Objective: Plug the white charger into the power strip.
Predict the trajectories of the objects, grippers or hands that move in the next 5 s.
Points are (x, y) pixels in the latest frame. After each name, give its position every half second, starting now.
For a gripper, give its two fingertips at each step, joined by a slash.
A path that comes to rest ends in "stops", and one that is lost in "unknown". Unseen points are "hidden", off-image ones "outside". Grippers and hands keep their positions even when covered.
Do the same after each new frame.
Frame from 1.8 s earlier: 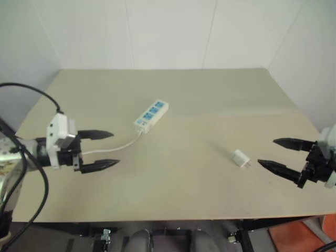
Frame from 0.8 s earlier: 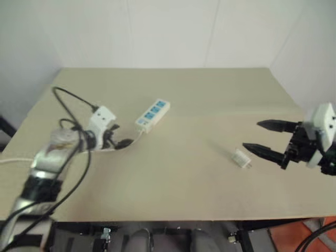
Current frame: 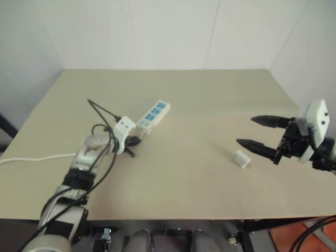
white power strip with blue sockets: (153, 117) (155, 135) (157, 154) (157, 154) (157, 154) (162, 154) (176, 161) (184, 167) (184, 167) stops
left gripper: (138, 138)/(142, 140) (133, 144)/(137, 155) (128, 149)/(133, 170) (143, 146)/(153, 164) (143, 149)/(154, 166) (145, 151)/(156, 167) (158, 154)/(165, 172) (165, 156)/(170, 177) (166, 156)/(170, 177) stops
right gripper: (250, 119)/(236, 140) (250, 118)/(236, 139) (249, 118)/(235, 139) (249, 118)/(235, 139) (249, 117)/(234, 139) (251, 112)/(236, 134) (249, 108)/(234, 127) (244, 126)/(233, 135) (241, 144)/(232, 150) (241, 153)/(229, 161) (241, 155)/(228, 165)

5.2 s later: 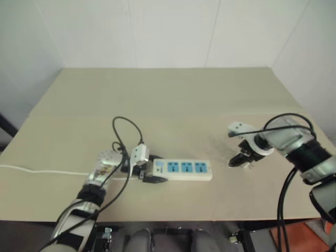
white charger: (244, 160) (234, 154) (195, 133) (174, 154) (168, 155) (169, 158) (173, 160) (177, 162) (176, 162) stops
right gripper: (241, 155)/(228, 165) (230, 148)/(222, 155) (189, 127)/(186, 133) (169, 147)/(166, 156) (164, 149)/(161, 158) (165, 152)/(161, 161) (169, 154)/(165, 163) (172, 156)/(169, 165) (171, 156)/(168, 165) stops

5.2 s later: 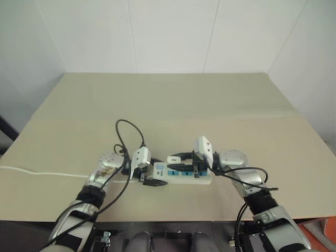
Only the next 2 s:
left gripper: (163, 162)/(168, 183) (163, 162)/(166, 186) (141, 153)/(141, 177) (128, 146)/(126, 171) (123, 143)/(121, 168)
right gripper: (170, 156)/(166, 166) (171, 156)/(168, 174) (206, 150)/(200, 171) (237, 149)/(229, 172) (254, 151)/(245, 174)

